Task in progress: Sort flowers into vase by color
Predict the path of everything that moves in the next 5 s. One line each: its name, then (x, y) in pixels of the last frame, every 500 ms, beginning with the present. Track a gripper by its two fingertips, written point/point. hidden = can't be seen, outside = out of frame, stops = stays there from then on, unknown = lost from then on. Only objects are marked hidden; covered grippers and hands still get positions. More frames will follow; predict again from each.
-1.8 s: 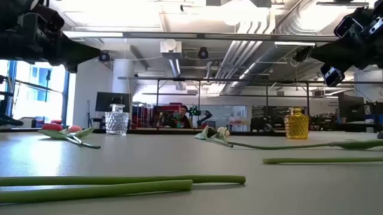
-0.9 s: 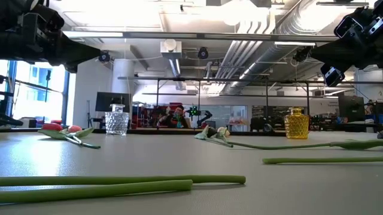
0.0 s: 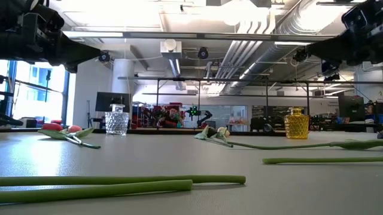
pink tulip: (80, 136) (80, 136) (80, 136) (80, 136) (80, 136) (79, 136) (78, 136) (68, 129) (99, 92) (118, 59) (121, 51)
robot's left gripper: (101, 53)/(101, 53) (103, 49)/(103, 49) (107, 87)/(108, 86) (96, 110)/(103, 107) (80, 127)/(88, 126) (76, 128)/(81, 128) (80, 136)/(84, 136) (90, 132)/(90, 132) (125, 85)/(125, 85) (134, 37)/(134, 37) (129, 13)/(129, 13)
robot's right gripper: (307, 49)/(307, 49) (298, 65)/(298, 65) (293, 74)/(293, 74) (290, 69)/(291, 73) (281, 78)/(284, 86) (274, 85)/(278, 90) (274, 87)/(277, 93) (274, 87)/(277, 93) (273, 85)/(276, 91) stops

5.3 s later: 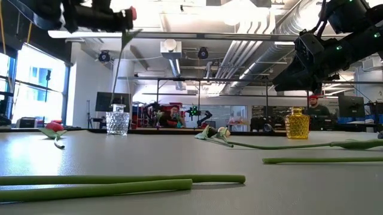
pink tulip: (123, 49) (127, 50) (129, 55) (128, 67) (131, 84) stops
robot's left gripper: (133, 26)/(133, 26) (136, 27)/(136, 27) (138, 33)/(138, 33) (135, 47)/(135, 47) (129, 58)/(134, 58) (147, 50)/(152, 49) (170, 69)/(175, 68) (187, 75)/(190, 73) (192, 66)/(195, 63) (199, 80)/(202, 76) (194, 89)/(198, 85)
robot's right gripper: (273, 84)/(275, 90) (273, 85)/(276, 91) (274, 86)/(276, 92) (276, 92)/(279, 97) (272, 94)/(275, 101) (271, 94)/(274, 100) (271, 104)/(276, 109) (282, 114)/(284, 121) (278, 114)/(281, 121) (290, 112)/(294, 123) (289, 122)/(294, 133)

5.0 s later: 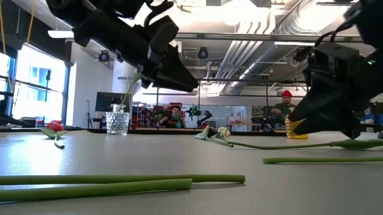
pink tulip: (332, 160) (332, 160) (332, 160) (333, 159) (334, 137) (345, 88) (326, 76) (307, 64) (276, 55) (238, 49) (199, 42)
robot's left gripper: (194, 89)/(198, 86) (196, 85)/(198, 82) (196, 82)/(196, 79) (197, 79)/(198, 76) (200, 73)/(202, 70) (208, 48)/(208, 48) (236, 50)/(237, 61) (238, 61)/(239, 69) (230, 73)/(230, 74) (218, 102)/(218, 102) (196, 60)/(196, 60)
robot's right gripper: (289, 121)/(293, 133) (360, 114)/(353, 119) outside outside outside (314, 82)/(314, 82) (281, 65)/(281, 65) (268, 58)/(268, 58) (259, 77)/(260, 81) (258, 50)/(259, 56) (281, 48)/(283, 51)

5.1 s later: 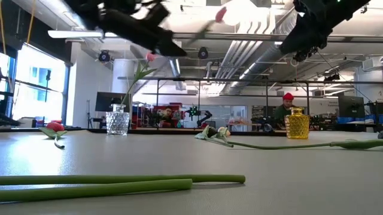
pink tulip: (191, 41) (175, 42) (158, 44) (141, 45) (131, 51) (128, 63) (128, 77) (129, 85) stops
robot's left gripper: (185, 53)/(185, 53) (147, 51)/(147, 51) (147, 62)/(147, 62) (146, 46)/(146, 46) (135, 53)/(135, 53) (133, 64)/(133, 64) (131, 71)/(136, 70) (128, 51)/(132, 49) (133, 62)/(133, 61) (117, 80)/(110, 78) (96, 88)/(88, 85)
robot's right gripper: (280, 50)/(282, 54) (273, 64)/(276, 65) (275, 69)/(277, 70) (280, 73)/(282, 74) (278, 71)/(280, 72) (278, 71)/(280, 72) (277, 71)/(280, 73) (271, 78)/(275, 82) (276, 110)/(282, 113) (305, 121)/(316, 126) (231, 106)/(239, 117)

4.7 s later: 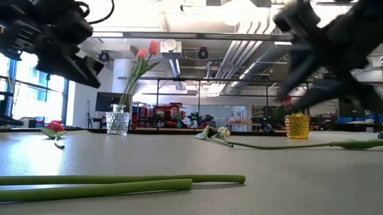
white tulip: (223, 134) (223, 134) (223, 134) (223, 134) (223, 134) (223, 134) (223, 134) (223, 134) (224, 134) (231, 134) (239, 135)
robot's left gripper: (99, 86)/(89, 83) (102, 80)/(94, 76) (109, 78)/(104, 75) (119, 86)/(117, 84) (132, 103)/(131, 103) (146, 86)/(146, 85) (151, 74)/(152, 72) (151, 75)/(152, 73) (143, 88)/(144, 87) stops
robot's right gripper: (273, 103)/(283, 113) (220, 114)/(228, 122) (209, 104)/(215, 108) (213, 119)/(218, 123) (205, 106)/(210, 108) (232, 111)/(237, 111) (225, 119)/(231, 119) (222, 134)/(228, 134) (204, 123)/(210, 124) (202, 135)/(208, 136) (197, 139)/(202, 140)

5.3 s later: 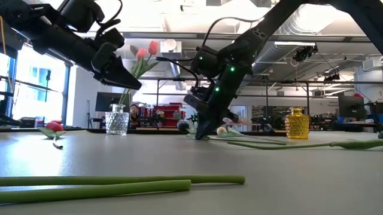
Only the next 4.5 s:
dark purple tulip: (216, 136) (192, 104) (169, 74) (165, 69) (164, 68) (157, 67) (136, 63) (118, 54) (114, 58) (113, 54)
robot's left gripper: (141, 87)/(142, 86) (143, 83)/(144, 81) (149, 69)/(150, 67) (153, 54)/(153, 51) (153, 53)/(153, 52) (151, 54)/(151, 54) (133, 53)/(133, 53) (117, 40)/(117, 40) (113, 47)/(113, 47) (112, 36)/(112, 36)
robot's right gripper: (198, 140)/(199, 140) (178, 94)/(178, 94) (157, 64)/(157, 64) (153, 61)/(153, 61) (152, 60)/(152, 61) (157, 63)/(158, 64) (172, 87)/(173, 88) (184, 93)/(186, 93) stops

